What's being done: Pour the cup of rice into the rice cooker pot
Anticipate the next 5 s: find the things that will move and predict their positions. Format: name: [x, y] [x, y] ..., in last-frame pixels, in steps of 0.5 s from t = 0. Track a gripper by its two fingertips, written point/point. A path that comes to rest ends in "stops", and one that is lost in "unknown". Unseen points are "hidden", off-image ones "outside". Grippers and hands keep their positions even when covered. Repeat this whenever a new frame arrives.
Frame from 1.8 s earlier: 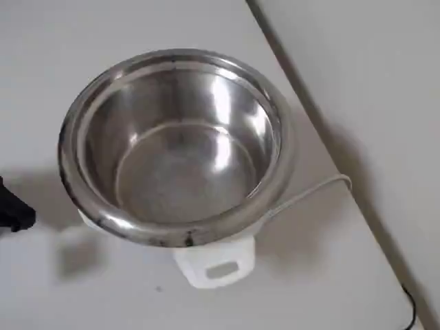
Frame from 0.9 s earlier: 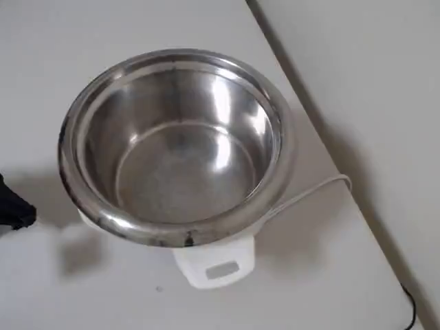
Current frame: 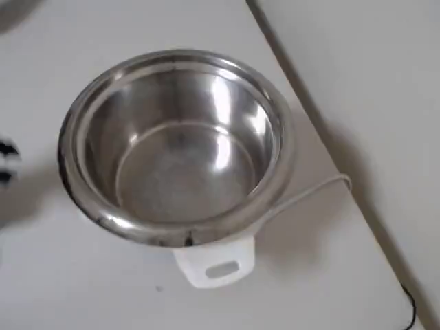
black robot gripper: [14, 177]/[19, 153] [53, 118]/[20, 85] [79, 113]/[38, 73] [105, 125]/[69, 85] [124, 127]/[93, 88] [139, 126]/[112, 88] [142, 122]/[117, 88] [145, 118]/[121, 88] [149, 108]/[124, 81] [154, 73]/[120, 48] [160, 37]/[116, 15]

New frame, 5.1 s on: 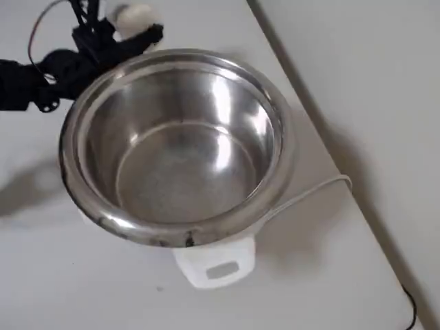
clear plastic cup: [135, 25] [150, 16] [164, 15] [175, 41] [178, 55] [181, 69] hidden hidden hidden hidden hidden
black robot gripper: [161, 30]/[115, 8] [176, 34]/[140, 4] [188, 46]/[163, 2] [188, 78]/[179, 12] [193, 77]/[192, 33] [199, 76]/[205, 54] [183, 61]/[184, 50] [153, 36]/[142, 29] [124, 11]/[99, 8] [111, 30]/[81, 21] [108, 78]/[79, 56]

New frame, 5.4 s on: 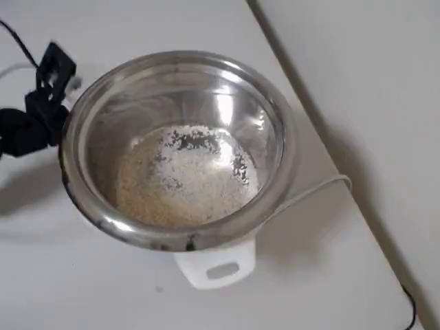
black robot gripper: [107, 117]/[77, 84] [110, 128]/[81, 93] [114, 139]/[86, 102] [117, 145]/[88, 105] [117, 134]/[84, 88] [117, 122]/[79, 70] [89, 154]/[65, 117] [60, 187]/[51, 164] [32, 219]/[36, 211] stops

